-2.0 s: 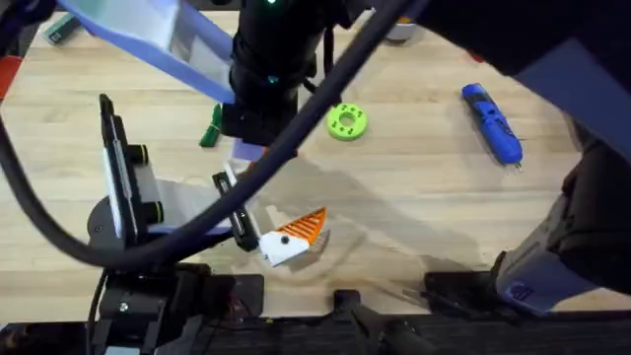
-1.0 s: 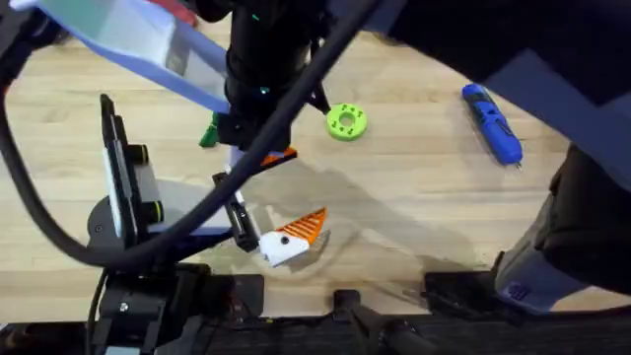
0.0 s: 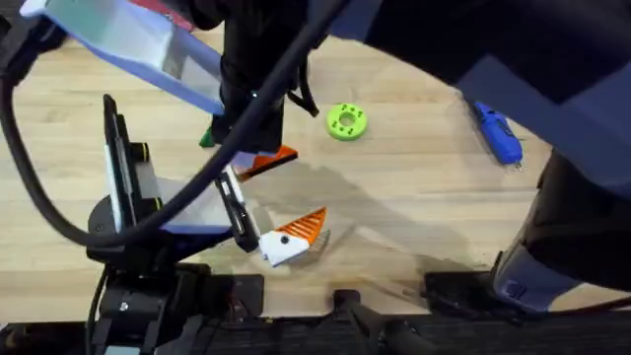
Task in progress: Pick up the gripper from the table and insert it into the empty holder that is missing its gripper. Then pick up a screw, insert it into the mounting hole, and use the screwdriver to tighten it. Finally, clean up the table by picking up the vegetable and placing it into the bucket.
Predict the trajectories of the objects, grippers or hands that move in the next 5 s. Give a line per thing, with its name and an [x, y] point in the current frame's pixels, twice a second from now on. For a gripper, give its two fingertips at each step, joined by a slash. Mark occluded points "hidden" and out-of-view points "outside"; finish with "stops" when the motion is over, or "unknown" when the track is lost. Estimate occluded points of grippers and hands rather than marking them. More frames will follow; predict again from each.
blue electric screwdriver: [493, 125] [493, 125] [493, 125] [493, 125] [493, 125] [493, 125] [493, 125] [493, 125] [494, 114] [495, 101] [496, 88]
small black screw: hidden hidden [248, 157] [251, 163] [256, 174] [260, 184] stops
left gripper: [298, 155]/[325, 208] [298, 155]/[325, 208] [298, 155]/[325, 208] [301, 160]/[322, 202] [306, 169]/[317, 192] [311, 178]/[312, 181] stops
right gripper: [247, 159]/[247, 141] [292, 137]/[296, 118] [337, 115]/[344, 96] [377, 105]/[385, 83] [414, 103]/[421, 78] [452, 102]/[457, 72] [458, 104]/[482, 81] [465, 106]/[506, 89] [470, 97]/[510, 83] [475, 85]/[508, 73] [479, 72]/[507, 63]

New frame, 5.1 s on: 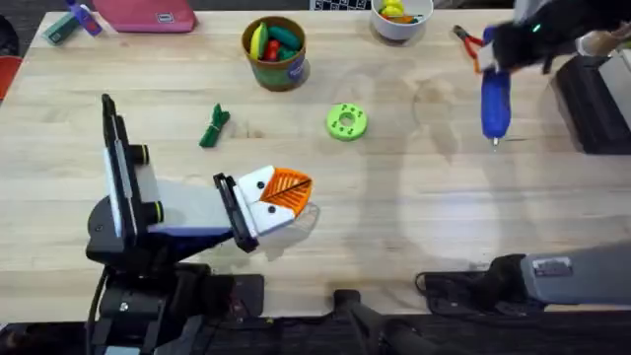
blue electric screwdriver: [496, 85] [448, 45] [324, 14] [280, 45] [235, 77] [231, 76] [233, 79] [229, 81] [225, 89] [224, 92] [223, 95]
right gripper: [480, 70]/[507, 61] [442, 7]/[469, 0] outside outside [196, 62]/[219, 34] [195, 73]/[216, 40] [205, 85]/[222, 47] [202, 89]/[217, 53] [199, 98]/[212, 65] [199, 102]/[211, 69] [200, 106]/[210, 72]

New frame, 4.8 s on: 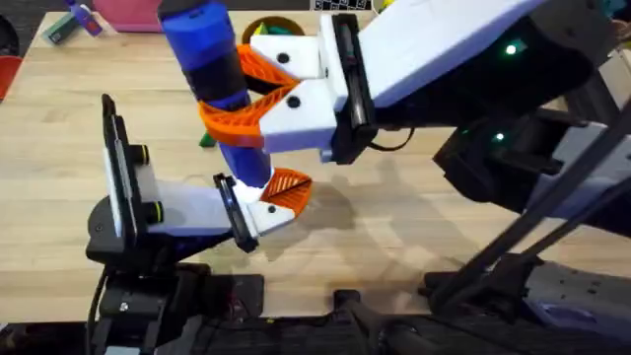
blue electric screwdriver: [224, 93] [223, 96] [223, 97] [223, 99] [214, 79] [206, 60] [292, 54] [368, 86] [445, 118] [438, 126] [435, 130]
small black screw: hidden hidden hidden hidden hidden [260, 184] [260, 184] [260, 184] [260, 184] [260, 184] [253, 168]
left gripper: [311, 178]/[312, 181] [311, 178]/[312, 181] [311, 178]/[312, 181] [311, 178]/[312, 181] [311, 178]/[312, 181] [311, 178]/[312, 181] [311, 178]/[312, 181] [311, 178]/[312, 181] [311, 178]/[312, 181] [311, 178]/[312, 181] [303, 164]/[320, 198]
right gripper: [199, 104]/[211, 70] [200, 108]/[210, 74] [200, 110]/[210, 75] [200, 110]/[209, 77] [183, 87]/[196, 51] [166, 64]/[183, 25] [256, 49]/[274, 20] [337, 91]/[348, 63] [418, 133]/[422, 106] [422, 143]/[425, 115] [417, 146]/[426, 108]

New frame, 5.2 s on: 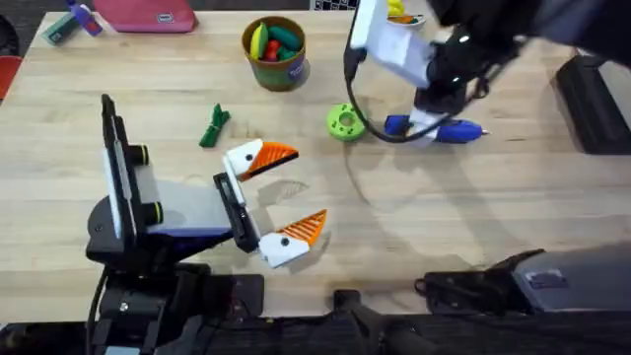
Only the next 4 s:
green toy vegetable bundle: [214, 126] [214, 126] [214, 126] [214, 126] [214, 126] [210, 126] [201, 62] [236, 33] [269, 40]
small black screw: [248, 157] [224, 144] [139, 126] hidden hidden hidden hidden hidden hidden
left gripper: [298, 154]/[326, 209] [270, 131]/[310, 173] [194, 113]/[258, 136] [175, 108]/[239, 131] [166, 109]/[228, 132] [195, 121]/[214, 129] [193, 58]/[207, 64] [231, 22]/[247, 28] [248, 20]/[287, 30]
right gripper: [413, 144]/[426, 101] [408, 71]/[479, 14] [461, 86]/[539, 52] [446, 119]/[520, 91] [435, 146]/[505, 122] [435, 145]/[505, 122] [434, 144]/[505, 120] stops

